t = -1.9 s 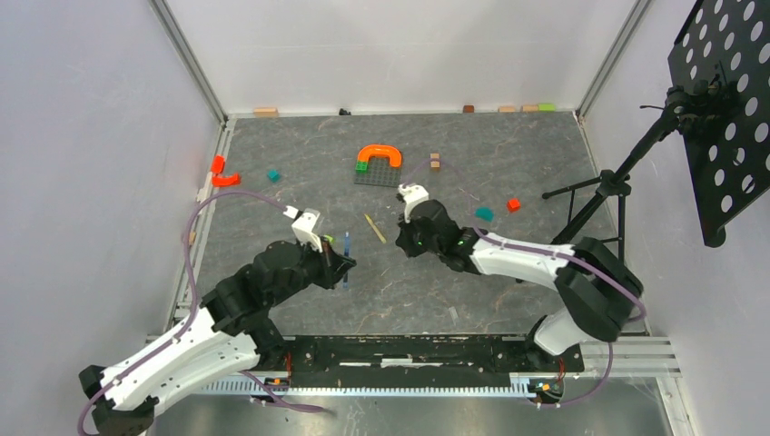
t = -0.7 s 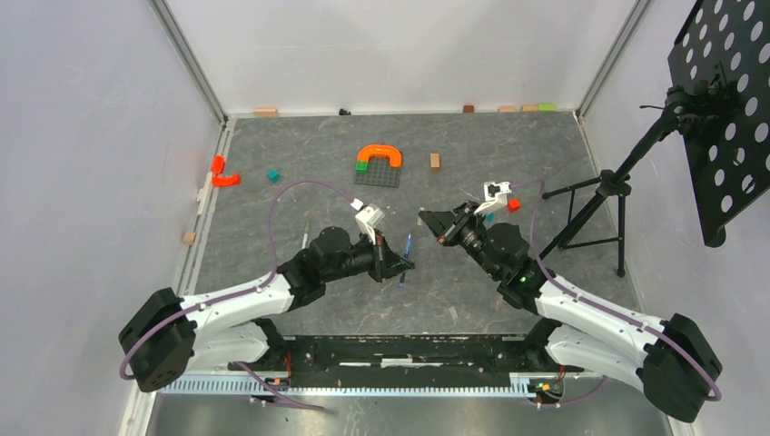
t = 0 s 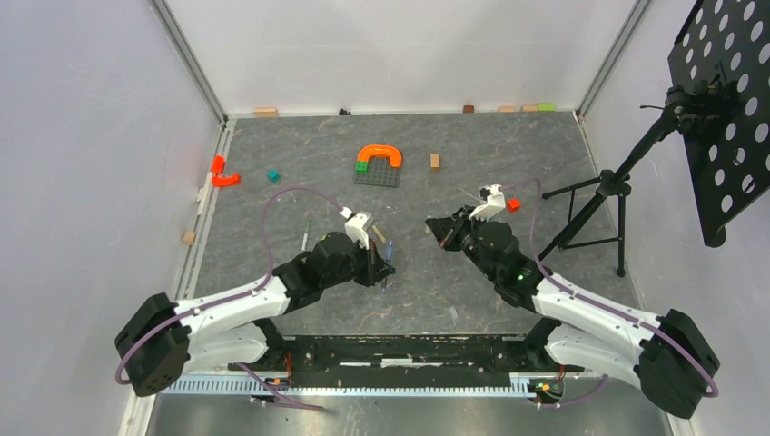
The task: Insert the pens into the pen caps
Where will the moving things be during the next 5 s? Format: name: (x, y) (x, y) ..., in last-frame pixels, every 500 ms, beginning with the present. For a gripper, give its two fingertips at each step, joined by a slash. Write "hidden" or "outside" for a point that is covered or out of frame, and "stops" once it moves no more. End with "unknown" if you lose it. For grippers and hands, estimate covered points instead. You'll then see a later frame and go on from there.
blue pen: (387, 264) (358, 260) (336, 257) (335, 258) (334, 259) (333, 259) (334, 259) (337, 261) (340, 260) (333, 252) (331, 241)
clear pen cap: (454, 314) (454, 314) (454, 314) (454, 314) (454, 314) hidden hidden (435, 296) (379, 225) (308, 148) (300, 143)
robot's left gripper: (392, 268)/(392, 268) (358, 251)/(358, 251) (341, 258)/(341, 258) (340, 259)/(340, 259) (339, 259)/(339, 259) (338, 259)/(338, 259) (338, 259)/(338, 259) (341, 263)/(341, 263) (361, 275)/(361, 275) (341, 251)/(341, 251) (311, 240)/(311, 240)
robot's right gripper: (430, 220)/(430, 220) (431, 248)/(431, 248) (423, 256)/(445, 250) (445, 303)/(468, 292) (452, 316)/(466, 307) (449, 317)/(449, 317) (449, 313)/(449, 313) (436, 288)/(436, 288) (429, 250)/(429, 250) (419, 240)/(421, 240) (397, 234)/(409, 230)

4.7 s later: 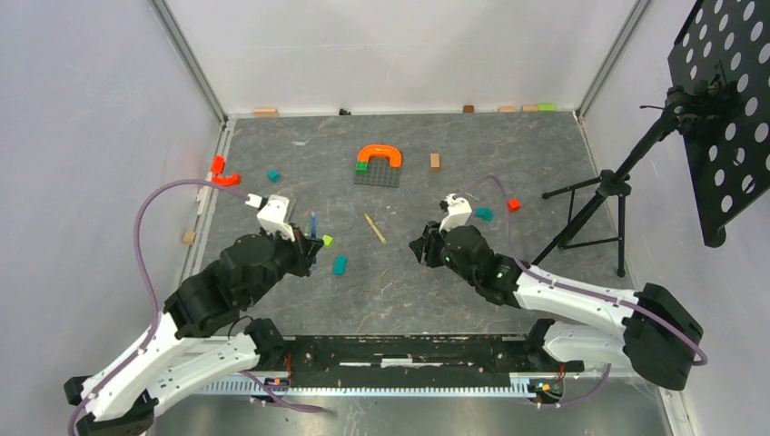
blue pen: (313, 240) (342, 241) (372, 243) (385, 241) (389, 242) (389, 244) (387, 246) (385, 246) (386, 246) (399, 239) (448, 236)
robot's left gripper: (321, 239)/(321, 239) (323, 245)/(323, 245) (379, 248)/(379, 248) (400, 241)/(400, 241) (403, 242)/(403, 242) (384, 235)/(391, 246) (396, 236)/(396, 236) (392, 238)/(392, 238) (392, 241)/(392, 241) (375, 221)/(397, 234) (317, 156)/(343, 141)
robot's right gripper: (411, 243)/(420, 241) (399, 231)/(413, 226) (397, 275)/(410, 258) (381, 271)/(384, 255) (378, 262)/(378, 262) (378, 266)/(378, 266) (378, 270)/(378, 269) (372, 270)/(372, 260) (372, 268)/(373, 262) (386, 252)/(386, 252) (444, 243)/(445, 243)

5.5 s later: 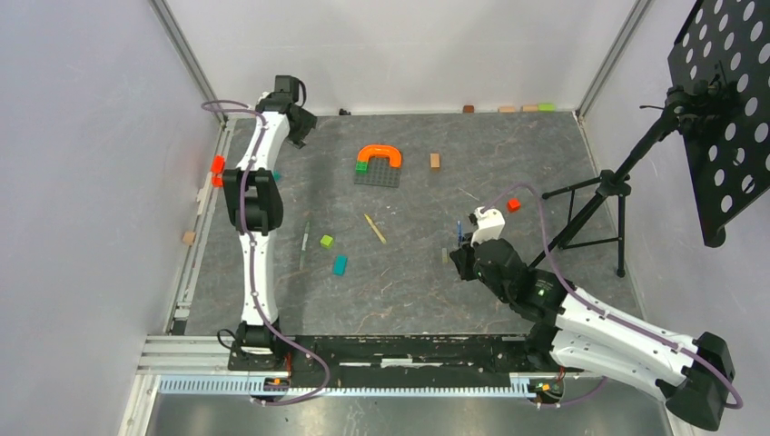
blue pen: (460, 246) (455, 249) (451, 252) (451, 253) (457, 253) (460, 255) (456, 258) (457, 259) (459, 258) (467, 256) (493, 248)
clear pen cap: hidden (300, 143) (300, 143) (295, 156) (289, 170) (289, 171) (289, 171) (289, 171) hidden hidden hidden
robot's left gripper: (304, 142)/(313, 127) (296, 131)/(297, 120) (300, 135)/(300, 128) (296, 171)/(297, 165) (278, 135)/(289, 124) (279, 153)/(298, 151) (276, 168)/(304, 167) (286, 172)/(296, 171) (295, 172)/(296, 172) (297, 175)/(298, 175) (364, 185)/(365, 186)
robot's right gripper: (453, 253)/(454, 252) (450, 259)/(450, 258) (446, 260)/(447, 260) (444, 260)/(445, 260) (449, 262)/(449, 262) (451, 265)/(452, 264) (451, 268)/(451, 268) (451, 267)/(451, 267) (453, 265)/(453, 264) (454, 265)/(455, 265) (473, 251)/(473, 251)

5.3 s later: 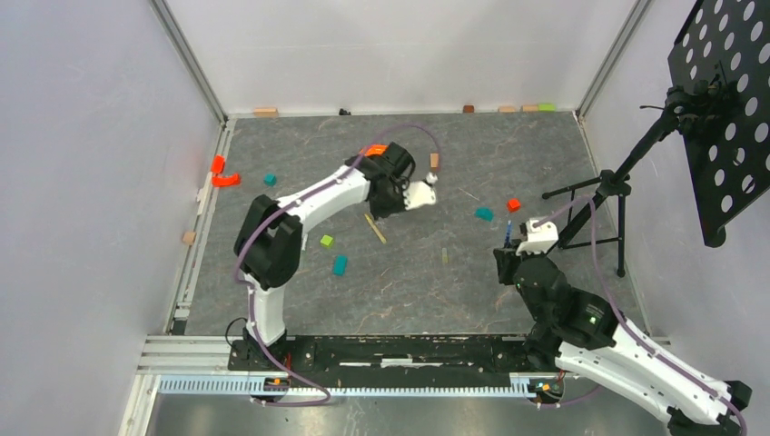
blue pen: (507, 245) (516, 248) (516, 248) (512, 250) (508, 252) (506, 253) (490, 255) (460, 262) (438, 267) (430, 267) (427, 265)
clear pen cap: hidden hidden hidden (414, 251) (414, 251) hidden hidden hidden hidden (423, 230) (423, 230)
robot's left gripper: (385, 214)/(386, 215) (410, 248)/(409, 250) (421, 204)/(415, 236) (387, 215)/(415, 208) (406, 255)/(420, 242) (413, 248)/(414, 247) (403, 248)/(404, 248) (410, 242)/(411, 242) (419, 230)/(420, 230) stops
robot's right gripper: (497, 249)/(497, 249) (505, 252)/(505, 252) (504, 253)/(504, 253) (501, 253)/(502, 253) (497, 256)/(498, 256) (495, 258)/(495, 258) (483, 260)/(483, 260) (448, 273)/(448, 273) (426, 278)/(426, 278) (421, 280)/(421, 280) (418, 278)/(418, 277)

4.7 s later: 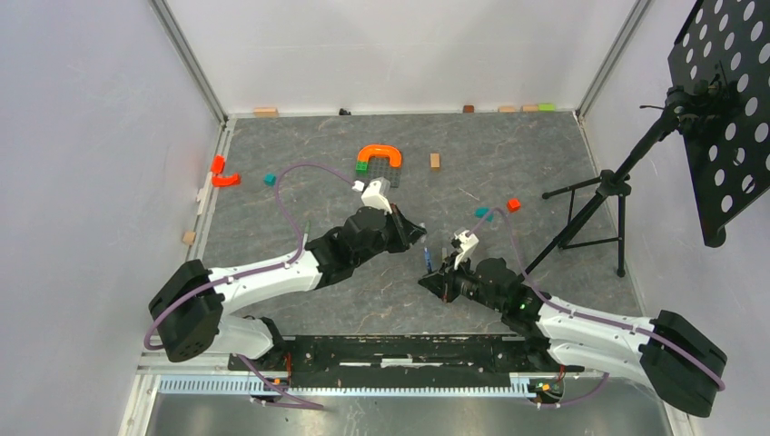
blue pen: (428, 266) (426, 264) (426, 264) (426, 264) (424, 261) (424, 261) (424, 259) (422, 259) (422, 257) stops

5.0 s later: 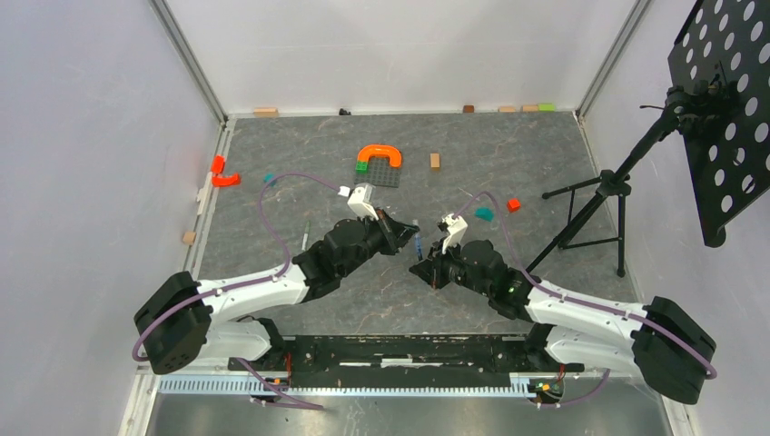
blue pen: (420, 253) (420, 253) (417, 250) (414, 247) (413, 241) (416, 226) (416, 220) (414, 228) (413, 239) (417, 246) (417, 248)
clear pen cap: (415, 226) (415, 226) (412, 225) (406, 222) (404, 216) (410, 207) (409, 197) (406, 206) (404, 219) (409, 226) (410, 228)
robot's left gripper: (416, 227)/(417, 227) (414, 226)/(415, 226) (411, 224)/(411, 224) (407, 223)/(408, 223) (406, 217)/(406, 217) (406, 221)/(406, 221) (404, 234)/(404, 234) (371, 229)/(390, 234) (384, 224)/(401, 239) (398, 218)/(410, 234) (410, 218)/(416, 227)
robot's right gripper: (411, 267)/(412, 267) (412, 267)/(413, 267) (410, 265)/(410, 265) (407, 261)/(407, 261) (407, 254)/(408, 254) (416, 245)/(417, 245) (413, 232)/(414, 232) (409, 240)/(410, 240) (404, 251)/(404, 251) (405, 258)/(406, 258) (405, 260)/(405, 260)

